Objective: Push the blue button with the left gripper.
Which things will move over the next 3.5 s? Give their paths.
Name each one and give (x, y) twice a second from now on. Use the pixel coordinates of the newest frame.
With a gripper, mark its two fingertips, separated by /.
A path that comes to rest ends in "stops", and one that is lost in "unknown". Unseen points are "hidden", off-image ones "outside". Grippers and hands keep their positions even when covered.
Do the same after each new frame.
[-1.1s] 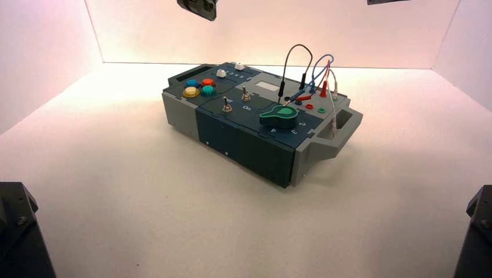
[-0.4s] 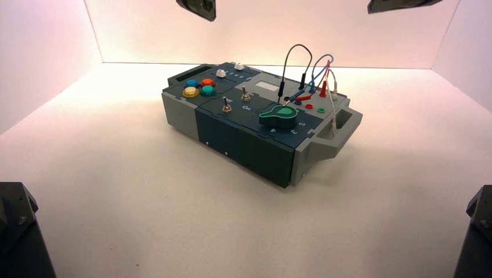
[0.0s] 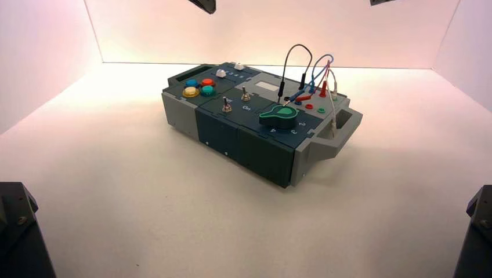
left gripper: (211, 14)/(214, 12) (191, 16)/(195, 14) (189, 35)/(193, 33) (189, 54)/(193, 53) (186, 66)/(191, 65) (186, 79)/(191, 78) (187, 81)/(191, 81) (185, 73)/(190, 72)
right gripper: (371, 5)/(370, 0) (377, 2)/(376, 0) (381, 10)/(379, 6) (383, 16)/(380, 11) (382, 14)/(379, 9) stops

